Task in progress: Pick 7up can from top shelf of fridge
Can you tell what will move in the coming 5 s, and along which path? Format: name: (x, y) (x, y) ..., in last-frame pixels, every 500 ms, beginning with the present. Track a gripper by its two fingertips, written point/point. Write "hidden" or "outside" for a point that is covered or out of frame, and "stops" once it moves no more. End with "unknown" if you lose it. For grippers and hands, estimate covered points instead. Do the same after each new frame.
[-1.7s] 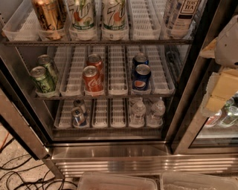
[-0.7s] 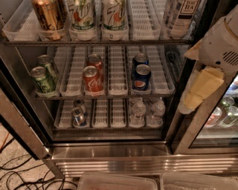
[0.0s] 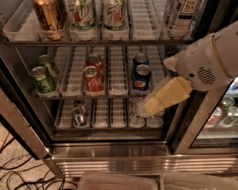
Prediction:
robot gripper with yellow fingers: (138, 112)/(163, 62) (120, 122)/(151, 72) (112, 124)/(148, 73) (99, 129)/(134, 75) (92, 122)/(129, 68) (90, 111)/(128, 57) (79, 100)/(123, 47) (67, 92)/(118, 40) (62, 91)/(112, 40) (80, 85)/(134, 48) (87, 85)/(144, 53)

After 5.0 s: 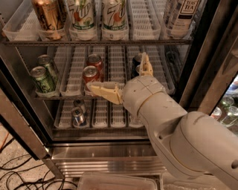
robot gripper with yellow fingers: (87, 85)/(144, 53) (83, 82)/(143, 48) (79, 79)/(142, 43) (79, 77)/(144, 40) (90, 74)/(154, 33) (99, 71)/(161, 27) (99, 65)/(158, 22) (98, 58)/(156, 17) (97, 57)/(156, 19) (94, 55)/(152, 22) (94, 52)/(152, 22)

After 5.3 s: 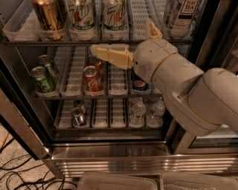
robot gripper with yellow fingers: (91, 49)/(148, 20) (93, 47)/(145, 21) (99, 40)/(137, 22) (99, 39)/(136, 22) (100, 39)/(135, 22) (99, 35)/(135, 18) (100, 30)/(135, 14) (98, 27)/(132, 12) (96, 24)/(129, 9) (94, 21)/(127, 7) (96, 19)/(126, 6)

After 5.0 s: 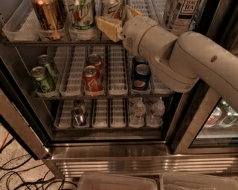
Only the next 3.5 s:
white 7up can: (113, 17) (113, 16) (113, 16) (111, 10) (106, 3) (101, 14) (99, 29) (105, 49)
robot gripper with yellow fingers: (96, 19)/(126, 6) (98, 18)/(126, 7) (99, 17)/(126, 8) (96, 11)/(124, 2) (89, 3)/(119, 0) (85, 20)/(116, 5) (82, 40)/(114, 20) (90, 59)/(118, 38)

